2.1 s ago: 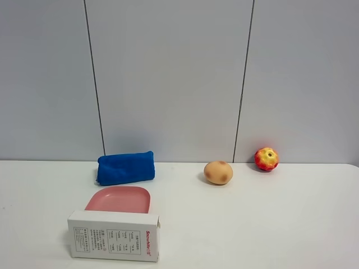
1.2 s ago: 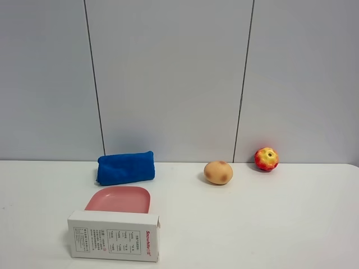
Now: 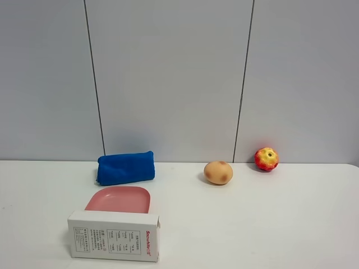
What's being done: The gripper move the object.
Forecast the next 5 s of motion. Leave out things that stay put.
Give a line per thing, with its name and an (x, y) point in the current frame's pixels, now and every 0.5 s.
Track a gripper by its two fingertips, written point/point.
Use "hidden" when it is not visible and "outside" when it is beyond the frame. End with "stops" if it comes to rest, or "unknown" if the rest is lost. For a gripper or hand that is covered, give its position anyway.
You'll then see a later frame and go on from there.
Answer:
black robot gripper: outside outside outside outside (248, 53)/(290, 63) (181, 124)/(223, 126) (197, 144)/(237, 140) (230, 151)/(268, 143) (215, 166)/(246, 158) (216, 180)/(238, 167) (220, 178)/(232, 167)

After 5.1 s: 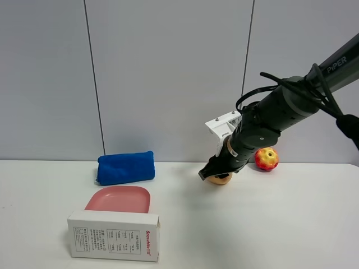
tan potato with brown spots: (218, 173) (218, 163) (187, 139) (136, 139) (119, 170) (115, 191) (117, 199) (119, 202) stops
black robot gripper: (221, 178)/(231, 168) (221, 166)/(226, 158) (189, 141)/(195, 134) (136, 139)/(144, 132) (117, 169)/(126, 160) (113, 192)/(123, 181) (109, 188)/(127, 177) (109, 154)/(139, 141) (135, 81)/(169, 73) (228, 103)/(261, 97) (313, 107)/(341, 102)

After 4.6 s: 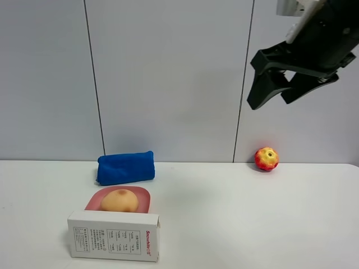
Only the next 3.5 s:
black robot gripper: (252, 108)/(286, 102) (333, 106)/(358, 103) outside outside outside outside outside outside

